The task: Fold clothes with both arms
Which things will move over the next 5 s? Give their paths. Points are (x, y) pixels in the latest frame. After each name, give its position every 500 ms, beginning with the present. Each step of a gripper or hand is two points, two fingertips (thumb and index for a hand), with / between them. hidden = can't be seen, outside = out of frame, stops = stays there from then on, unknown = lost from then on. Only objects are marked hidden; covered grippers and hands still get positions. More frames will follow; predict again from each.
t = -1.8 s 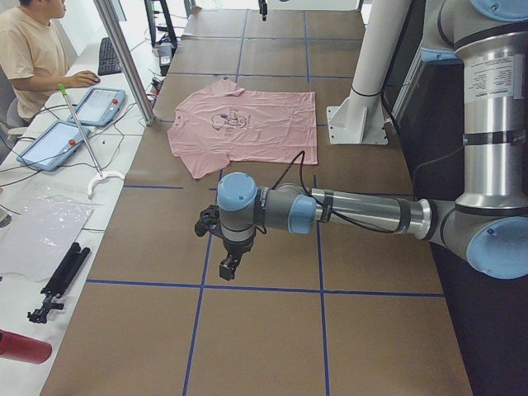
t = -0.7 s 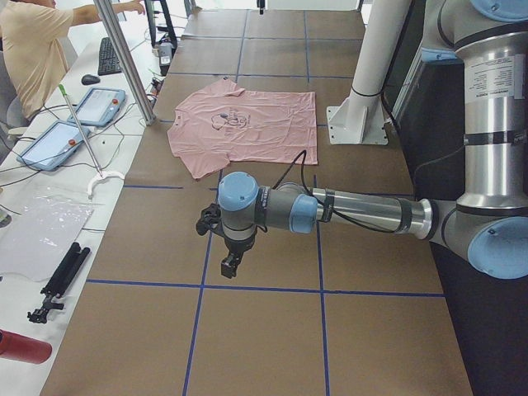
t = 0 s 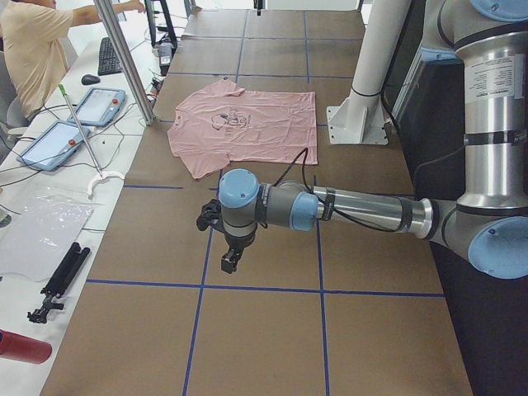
hand on the right: outside outside (73, 52)/(78, 57) (73, 58)/(79, 63) (73, 65)/(80, 68) (73, 71)/(80, 73) (74, 72)/(81, 75) (76, 73)/(83, 76) (84, 74)/(92, 78) (92, 75)/(100, 79) (92, 76)/(100, 79)
hand on the left: (139, 4)/(145, 10) (101, 28)/(108, 32) (66, 51)/(73, 53) outside outside outside outside outside outside outside outside
robot's right gripper: (259, 18)/(255, 12) (245, 40)/(244, 33) (221, 68)/(225, 62) (217, 79)/(222, 73) (219, 82)/(224, 76) (221, 83)/(224, 77) (222, 82)/(223, 80) (222, 80)/(222, 80) (220, 80)/(220, 80) (218, 87)/(218, 87) (209, 95)/(209, 95)

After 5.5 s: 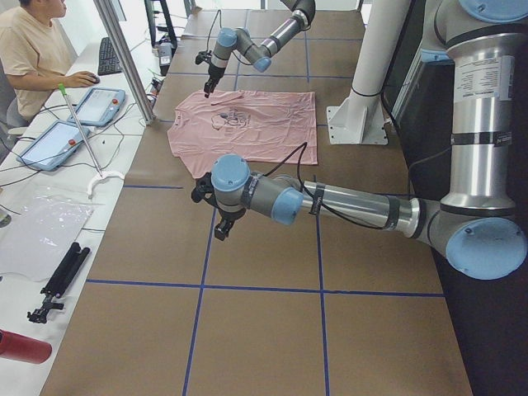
robot's left gripper: (226, 234)/(241, 211) (208, 191)/(217, 171) (192, 186)/(199, 168) (193, 185)/(199, 171) (196, 182)/(200, 173) (196, 171)/(197, 171) (206, 141)/(206, 141) (207, 138)/(207, 137) (202, 140)/(202, 140) (203, 136)/(204, 127) (232, 130)/(233, 114)
robot's right gripper: (208, 99)/(212, 95) (231, 85)/(236, 80) (242, 78)/(246, 74) (244, 77)/(248, 73) (244, 77)/(248, 73) (243, 77)/(247, 73) (243, 79)/(248, 74) (244, 79)/(248, 75) (243, 79)/(247, 75) (244, 77)/(248, 73) (264, 86)/(269, 82)

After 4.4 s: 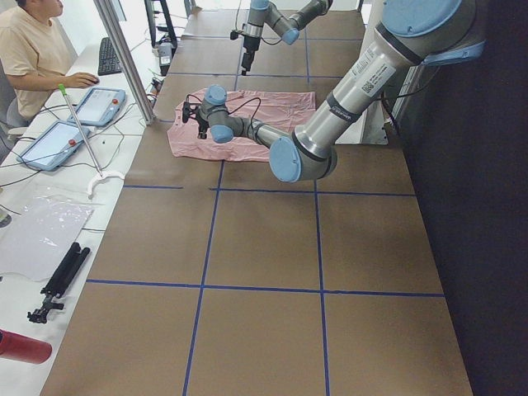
robot's left gripper: (201, 137)/(201, 131) (228, 131)/(229, 115) (239, 133)/(239, 117) (239, 134)/(239, 118) (239, 133)/(239, 117) (240, 134)/(240, 117) (240, 136)/(240, 119) (257, 136)/(254, 120) (298, 148)/(291, 135) (313, 161)/(305, 149) (315, 165)/(308, 154)
robot's right gripper: (244, 77)/(248, 73) (259, 82)/(263, 78) (289, 98)/(294, 93) (307, 101)/(312, 95) (308, 98)/(314, 92) (310, 98)/(315, 92) (312, 95)/(312, 95) stops

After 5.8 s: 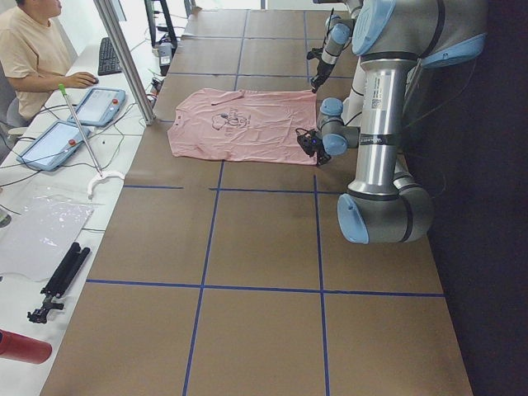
pink printed T-shirt: (244, 126) (244, 126) (243, 126) (242, 127) (241, 127) (231, 127) (225, 127) stops
robot's left gripper: (318, 166)/(311, 156) (315, 163)/(315, 162) (319, 152)/(318, 151) (329, 130)/(328, 130) (289, 123)/(288, 123) (247, 120)/(247, 120) (221, 122)/(221, 122) (198, 138)/(198, 137) (192, 149)/(192, 149) (194, 155)/(194, 153) (201, 154)/(200, 149)
robot's right gripper: (314, 93)/(314, 93) (314, 93)/(314, 93) (314, 91)/(314, 91) (316, 78)/(316, 78) (281, 79)/(282, 79) (247, 70)/(248, 70) (227, 73)/(228, 73) (207, 85)/(207, 85) (205, 89)/(205, 89) (204, 92)/(205, 92) (206, 91)/(211, 90)

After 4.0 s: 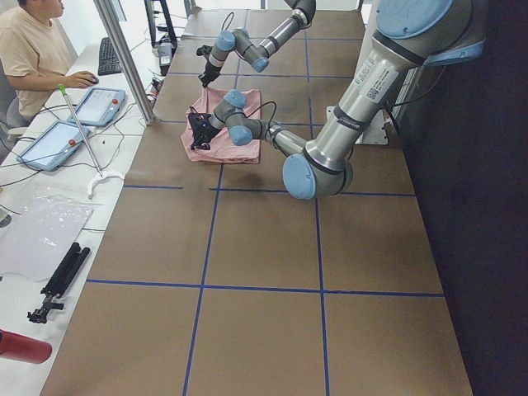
pink printed T-shirt: (222, 126) (222, 126) (223, 126) (223, 126) (223, 126) (223, 126) (223, 126) (231, 123) (252, 114) (271, 107) (283, 106)
hand on the right: (91, 76)/(98, 80) (91, 76)/(98, 80) (91, 75)/(98, 79) (91, 75)/(98, 79) (91, 75)/(98, 79) (91, 75)/(98, 79) (91, 75)/(99, 79) (93, 70)/(101, 73) (100, 58)/(108, 57) (104, 48)/(112, 45) (98, 52)/(105, 49)
robot's left gripper: (192, 149)/(192, 149) (194, 155)/(194, 153) (201, 154)/(200, 149) (209, 150)/(207, 141) (209, 149)/(207, 141) (209, 149)/(207, 141) (209, 150)/(207, 142) (209, 150)/(207, 142) (209, 149)/(207, 140) (210, 137)/(208, 128) (214, 123)/(211, 111)
robot's right gripper: (205, 89)/(205, 89) (204, 92)/(205, 92) (206, 91)/(211, 90) (236, 88)/(247, 85) (252, 89)/(262, 87) (253, 93)/(262, 90) (252, 95)/(260, 92) (256, 93)/(257, 93) (273, 81)/(273, 81) (315, 71)/(315, 71) (333, 77)/(334, 75)

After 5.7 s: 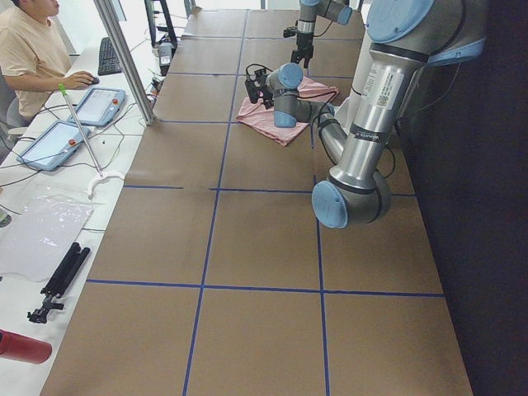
pink printed T-shirt: (285, 106) (285, 106) (285, 106) (285, 106) (285, 106) (284, 106) (276, 111) (262, 120) (246, 127) (238, 131) (238, 131)
hand on the right: (88, 76)/(96, 80) (86, 75)/(94, 79) (84, 74)/(91, 78) (77, 73)/(84, 78) (70, 72)/(77, 78) (65, 71)/(72, 78) (65, 70)/(73, 78) (62, 68)/(70, 76) (55, 75)/(63, 81) (51, 79)/(58, 84) (50, 79)/(57, 84)
hand on the left: outside outside outside outside outside (45, 60)/(51, 65) (45, 59)/(52, 64) (44, 58)/(50, 63) (37, 50)/(43, 48) (34, 44)/(38, 38) (33, 42)/(38, 35)
robot's left gripper: (261, 103)/(255, 83) (286, 121)/(277, 106) (285, 140)/(278, 130) (287, 145)/(281, 137) (288, 146)/(284, 139) (285, 141)/(285, 141) (263, 143)/(263, 142) (214, 138)/(214, 138) (181, 144)/(180, 139) (195, 140)/(193, 130) (198, 137)/(196, 127)
robot's right gripper: (296, 74)/(306, 70) (276, 66)/(287, 65) (272, 71)/(283, 69) (271, 74)/(282, 72) (271, 75)/(282, 73) (271, 76)/(282, 74) (271, 76)/(282, 74) (270, 75)/(281, 73) (270, 76)/(281, 74) (268, 93)/(280, 91) (272, 111)/(283, 109)

